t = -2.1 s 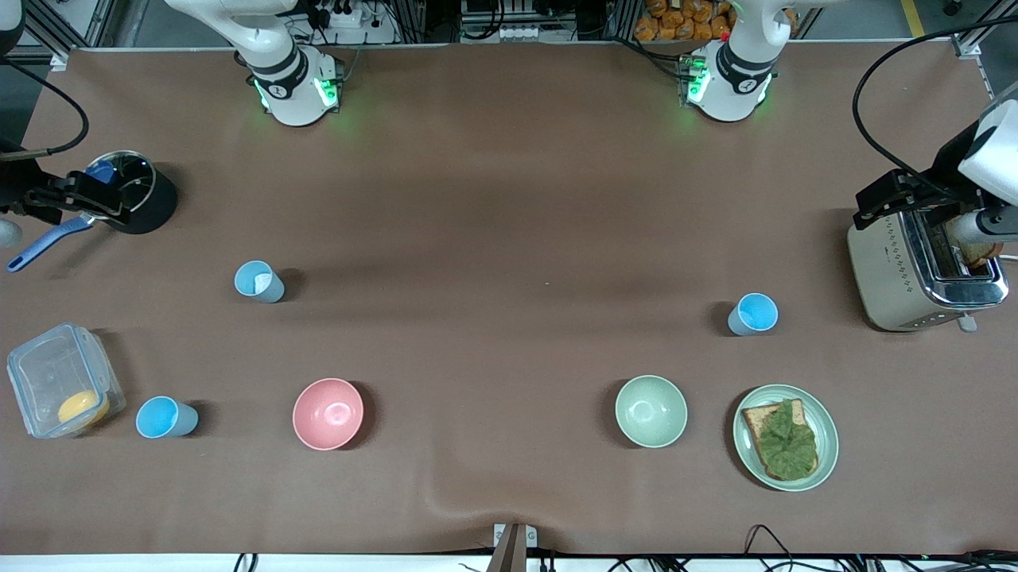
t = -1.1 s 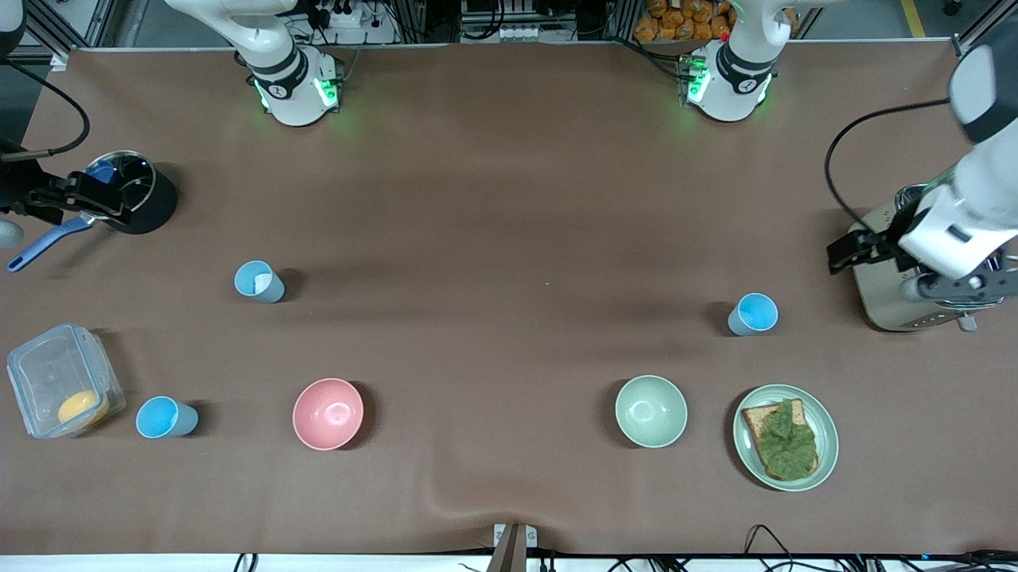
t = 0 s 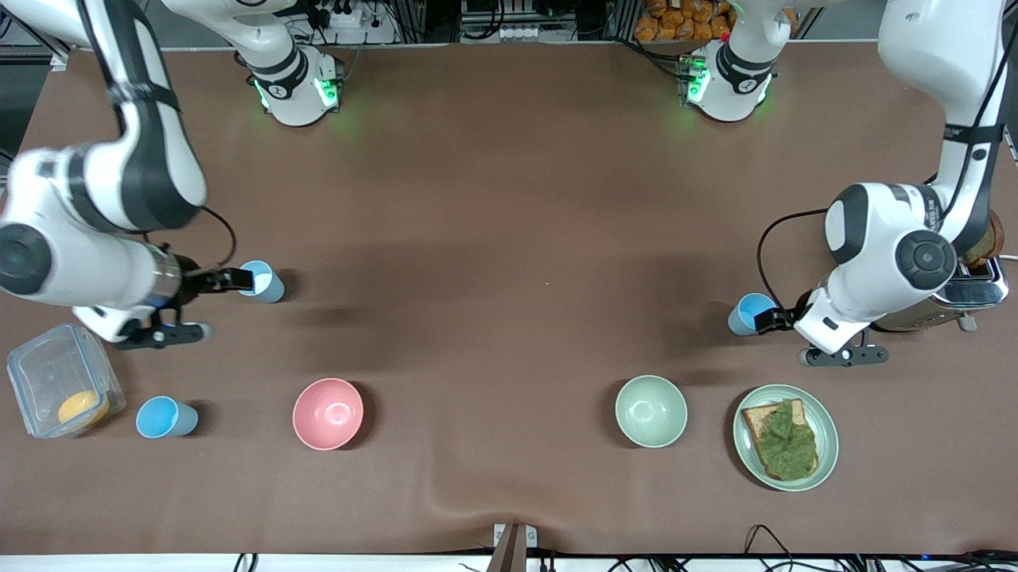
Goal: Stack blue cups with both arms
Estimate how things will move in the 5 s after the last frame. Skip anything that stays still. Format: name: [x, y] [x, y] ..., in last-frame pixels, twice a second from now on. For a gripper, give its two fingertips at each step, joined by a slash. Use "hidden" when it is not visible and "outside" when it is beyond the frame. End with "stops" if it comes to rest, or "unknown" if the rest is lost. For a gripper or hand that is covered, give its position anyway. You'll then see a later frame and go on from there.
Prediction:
pale blue cup with white patch inside: [259, 281] [260, 282] [263, 283] [265, 283] [270, 285] [282, 287] [335, 282] hidden hidden hidden hidden
bright blue cup: [752, 315] [752, 315] [752, 315] [752, 315] [746, 317] [740, 319] [744, 317] [740, 314] [730, 311] [706, 310] [674, 307]
robot's left gripper: [762, 331]/[809, 329] [752, 326]/[797, 324] [752, 316]/[791, 314] [764, 315]/[772, 315] [768, 317]/[769, 317] [758, 318]/[759, 319] [765, 318]/[766, 318] [770, 316]/[771, 316] [753, 313]/[754, 313] [727, 310]/[728, 310] [700, 304]/[701, 304]
robot's right gripper: [197, 290]/[248, 284] [234, 293]/[280, 287] [247, 290]/[290, 283] [254, 281]/[293, 275] [274, 279]/[287, 277] [284, 281]/[285, 280] [332, 273]/[333, 273] [424, 260]/[425, 260] [464, 274]/[465, 274] [470, 275]/[473, 274] [464, 284]/[497, 273]

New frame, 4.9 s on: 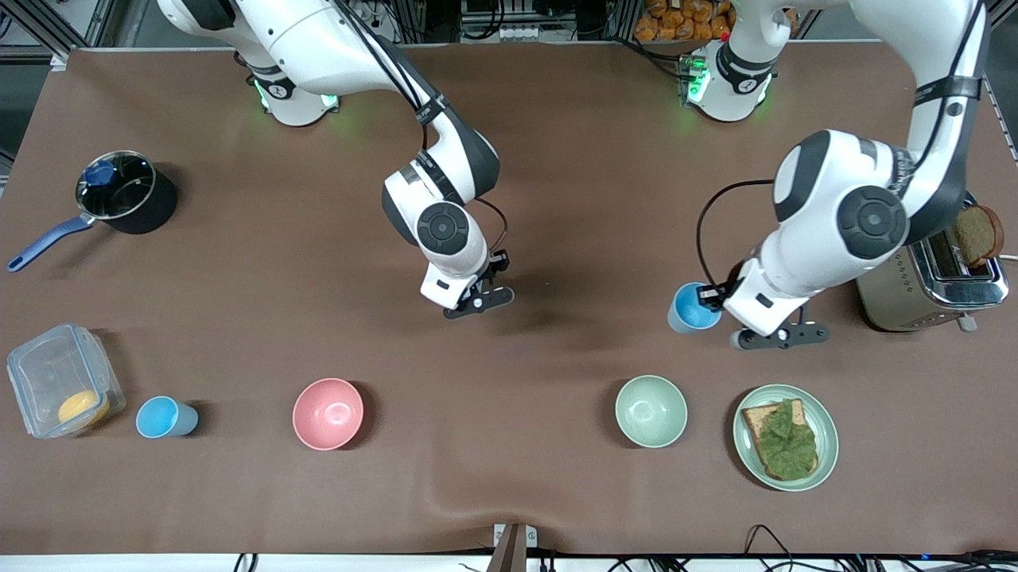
bright blue cup: [694, 308] [623, 302] [553, 296] [483, 286] [458, 275] stops
robot's left gripper: [713, 307]/[714, 307] [645, 286]/[646, 286] [571, 286]/[572, 286] [502, 289]/[503, 289] [470, 264]/[471, 264] [477, 269]/[477, 269] [469, 277]/[492, 270] [564, 316]/[612, 298] [731, 308]/[789, 295] [805, 269]/[874, 264] [822, 252]/[895, 253]
robot's right gripper: [466, 280]/[492, 272] [444, 287]/[487, 275] [367, 288]/[416, 279] [273, 296]/[323, 292] [200, 289]/[253, 288] [163, 268]/[222, 266] [99, 227]/[161, 227] [84, 211]/[147, 211] [76, 214]/[141, 214] [68, 215]/[132, 216] [65, 218]/[130, 219]

